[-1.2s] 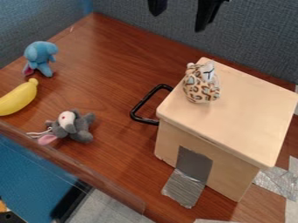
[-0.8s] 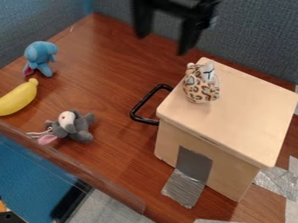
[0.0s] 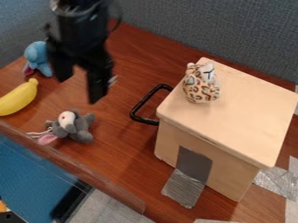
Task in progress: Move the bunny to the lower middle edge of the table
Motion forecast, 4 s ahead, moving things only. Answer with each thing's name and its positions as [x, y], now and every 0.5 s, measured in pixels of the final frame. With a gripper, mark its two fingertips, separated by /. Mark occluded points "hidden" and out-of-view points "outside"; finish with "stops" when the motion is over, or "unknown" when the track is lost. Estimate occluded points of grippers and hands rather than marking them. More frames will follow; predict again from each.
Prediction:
gray plush bunny: [69, 127] [69, 127] [69, 127] [69, 129] [80, 106] [95, 77] [110, 48] [124, 59] [122, 66]
black robot gripper: [64, 80]/[94, 101] [44, 104]/[72, 123] [49, 113]/[76, 130] [54, 120]/[78, 134] [68, 99]/[89, 110] [85, 71]/[103, 79] [101, 43]/[116, 48] [117, 49]/[132, 56] [122, 47]/[145, 59]

